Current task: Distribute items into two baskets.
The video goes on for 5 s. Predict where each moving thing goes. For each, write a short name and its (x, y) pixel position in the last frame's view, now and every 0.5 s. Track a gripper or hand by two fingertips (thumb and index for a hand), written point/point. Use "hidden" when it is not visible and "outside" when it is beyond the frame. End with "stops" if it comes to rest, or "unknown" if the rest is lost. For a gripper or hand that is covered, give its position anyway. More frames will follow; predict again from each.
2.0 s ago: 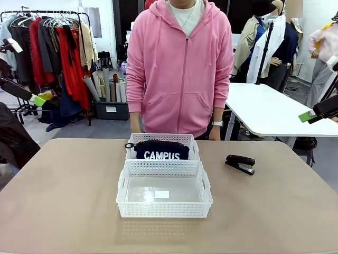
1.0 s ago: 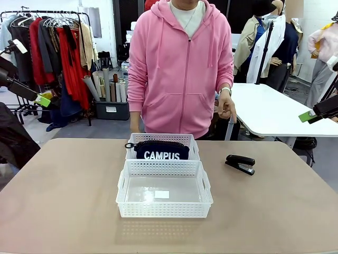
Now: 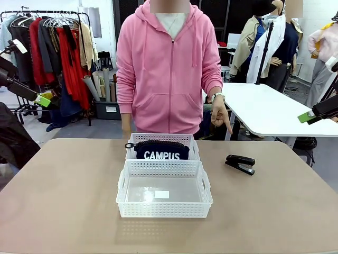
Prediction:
hand on the left: (130, 140)/(127, 148) (127, 141)/(124, 149) (128, 142)/(125, 149) (129, 142)/(126, 149) (136, 141)/(133, 149) (138, 141)/(135, 148) (139, 140)/(136, 147) (141, 139)/(137, 147) (141, 139)/(138, 147) stops
hand on the right: (213, 122)/(232, 134) (210, 120)/(228, 131) (211, 121)/(229, 133) (212, 122)/(231, 134) (214, 123)/(232, 136) (214, 124)/(231, 137) (213, 124)/(230, 138) (213, 125)/(229, 139) (212, 126)/(224, 140) (210, 137)/(216, 146) (207, 146)/(211, 152)
robot's right gripper: (306, 124)/(298, 121) (285, 124)/(277, 123) (270, 127)/(260, 128) (263, 131)/(252, 135) (260, 137)/(248, 144) (257, 142)/(246, 149) (251, 146)/(241, 154) (249, 153)/(240, 161) (247, 156)/(239, 165) (245, 159)/(238, 168) (243, 162)/(237, 170)

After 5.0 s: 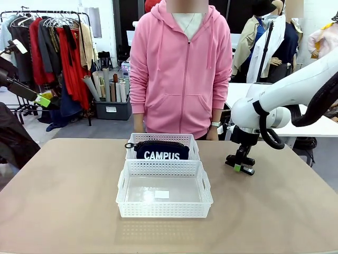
black stapler: (240, 164) (240, 165) (240, 165) (241, 163) (255, 139) (269, 131) (273, 130) stops
hand on the left: (144, 140)/(140, 147) (145, 140)/(141, 148) (145, 140)/(141, 148) (145, 140)/(141, 148) (145, 140)/(141, 148) (144, 141)/(140, 148) (143, 141)/(139, 149) (142, 142)/(138, 149) (140, 142)/(136, 149) (136, 141)/(133, 148) (131, 139)/(128, 147)
hand on the right: (207, 146)/(211, 152) (205, 147)/(209, 154) (204, 147)/(208, 154) (204, 147)/(208, 154) (204, 147)/(208, 154) (204, 148)/(208, 155) (203, 148)/(206, 155) (202, 148)/(205, 155) (190, 130)/(190, 136) (175, 123)/(177, 133) (163, 133)/(171, 150)
robot's right gripper: (243, 162)/(237, 170) (242, 165)/(239, 169) (241, 165)/(239, 168) (242, 163)/(240, 166) (255, 142)/(252, 144) (269, 132)/(266, 135) (273, 130)/(271, 134) stops

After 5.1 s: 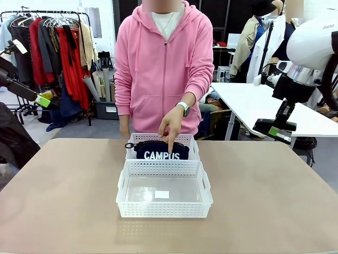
black stapler: (275, 130) (275, 130) (261, 131) (244, 141) (224, 148) (203, 155) (183, 161) (168, 172) (162, 182) (164, 189) (165, 190)
hand on the left: (130, 139)/(127, 147) (129, 138)/(127, 146) (130, 139)/(127, 146) (132, 141)/(129, 148) (135, 141)/(132, 149) (137, 142)/(134, 149) stops
robot's right gripper: (274, 132)/(272, 135) (273, 132)/(272, 135) (260, 132)/(259, 136) (244, 141)/(244, 147) (224, 149)/(224, 155) (201, 156)/(201, 162) (182, 163)/(183, 169) (167, 172)/(168, 178) (162, 184)/(162, 190) (163, 190)/(164, 196) (165, 192)/(165, 198)

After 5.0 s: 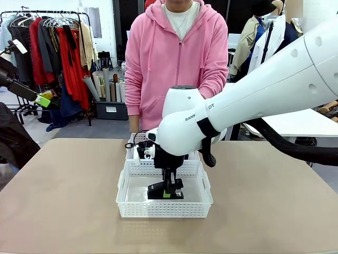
hand on the left: (138, 142)/(135, 149) (138, 142)/(135, 149) (142, 142)/(139, 150) (147, 142)/(144, 149) (148, 141)/(145, 149) (142, 142)/(139, 150) (137, 143)/(134, 150) (134, 143)/(131, 151) (130, 143)/(127, 151) (134, 143)/(131, 151) (139, 143)/(136, 150)
hand on the right: (167, 135)/(173, 152) (207, 125)/(209, 137) (213, 137)/(216, 146) (218, 145)/(222, 152) (217, 146)/(221, 153) (211, 147)/(214, 154) (204, 148)/(207, 155) (198, 148)/(201, 155) (193, 149)/(196, 156) (196, 150)/(199, 156) (200, 150)/(203, 157)
robot's right gripper: (165, 192)/(165, 198) (165, 187)/(166, 200) (167, 174)/(169, 193) (173, 168)/(176, 187) (172, 170)/(175, 189) (172, 170)/(174, 188) (179, 162)/(179, 179) (220, 132)/(216, 144) (263, 117)/(257, 123) (291, 110)/(284, 113) (301, 110)/(294, 112)

